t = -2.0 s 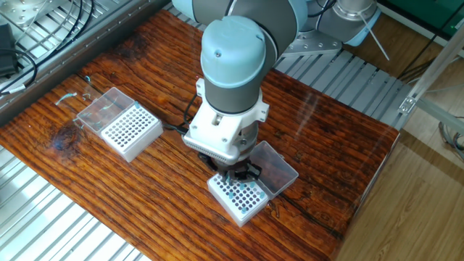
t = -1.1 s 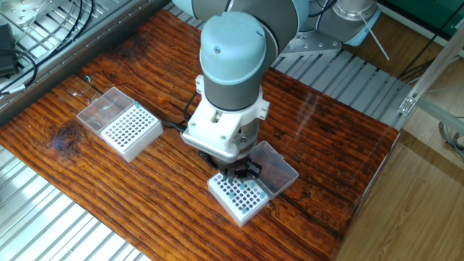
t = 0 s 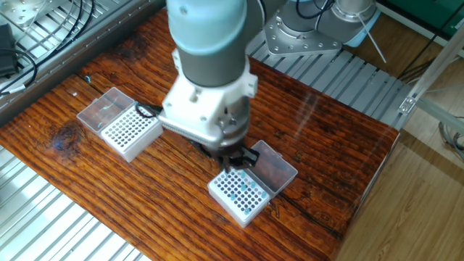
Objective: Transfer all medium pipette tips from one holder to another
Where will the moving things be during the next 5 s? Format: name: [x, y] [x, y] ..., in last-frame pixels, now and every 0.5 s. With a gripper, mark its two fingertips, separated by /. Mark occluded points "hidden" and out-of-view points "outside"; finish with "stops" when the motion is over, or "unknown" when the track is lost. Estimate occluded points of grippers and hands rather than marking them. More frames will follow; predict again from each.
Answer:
blue pipette tip: [227, 171] [210, 158] [193, 142] [186, 137] [165, 125] [144, 112] [138, 103] [138, 102] [141, 104] stops
gripper: [231, 168]/[226, 166] [211, 148]/[207, 147] [192, 132]/[188, 131] [185, 127]/[183, 126] [161, 120]/[159, 119] [140, 104]/[138, 103] [138, 98]/[135, 98] [141, 100]/[138, 99] stops

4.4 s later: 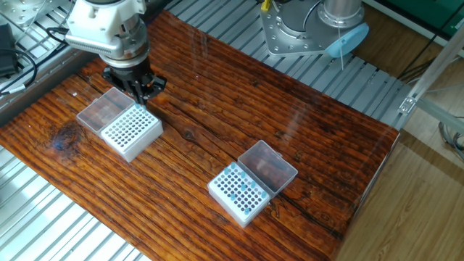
gripper: [144, 102]/[141, 101] [144, 102]/[141, 101] [144, 102]/[141, 101] [145, 103]/[141, 102] [147, 105]/[141, 104] [148, 106]/[140, 105] [148, 106]/[140, 105] [147, 105]/[138, 104] [148, 105]/[137, 103] [147, 105]/[136, 103] [153, 118]/[141, 115]

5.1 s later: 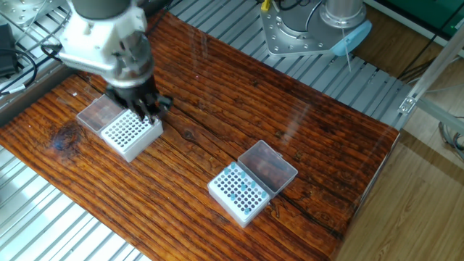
gripper: [155, 122]/[144, 119] [172, 141]/[163, 137] [177, 139]/[167, 136] [186, 147]/[175, 144] [220, 179]/[209, 174] [240, 201]/[227, 194] [237, 202]/[225, 194] [237, 200]/[225, 192] [239, 200]/[228, 192] [239, 201]/[229, 194] [240, 200]/[232, 195]

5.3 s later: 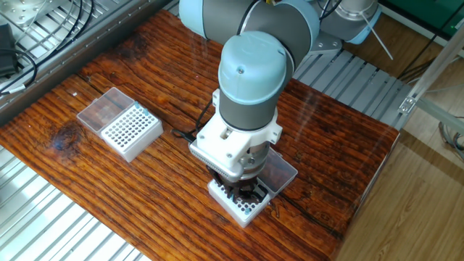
blue pipette tip: [232, 196] [231, 196] [229, 195] [224, 190] [201, 167] [179, 144] [165, 127] [160, 120] [151, 112] [130, 97] [117, 98]
gripper: [239, 199]/[233, 195] [238, 198]/[233, 195] [237, 195]/[233, 192] [233, 189]/[229, 187] [216, 173]/[212, 171] [182, 143]/[179, 142] [162, 117]/[158, 116] [165, 114]/[162, 113] [156, 108]/[154, 107] [133, 95]/[130, 94] [119, 93]/[116, 93]

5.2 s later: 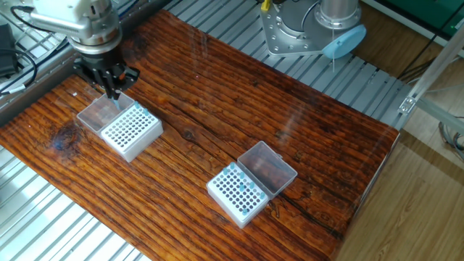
blue pipette tip: [115, 101] [117, 103] [120, 106] [122, 106] [124, 106] [124, 107] [127, 112] stops
gripper: [117, 97]/[114, 96] [122, 101]/[119, 100] [122, 103]/[119, 102] [125, 103]/[122, 102] [126, 102]/[122, 101] [130, 103]/[121, 102] [130, 104]/[121, 102] [132, 103]/[122, 101] [141, 111]/[132, 109] [164, 129]/[155, 126] [189, 145]/[181, 140]

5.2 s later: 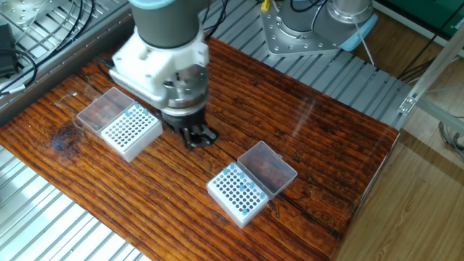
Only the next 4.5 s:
gripper: [194, 147]/[189, 143] [199, 141]/[190, 138] [219, 157]/[210, 153] [229, 170]/[216, 164] [228, 175]/[214, 169] [228, 174]/[216, 168] [230, 176]/[217, 169] [230, 177]/[219, 171] stops

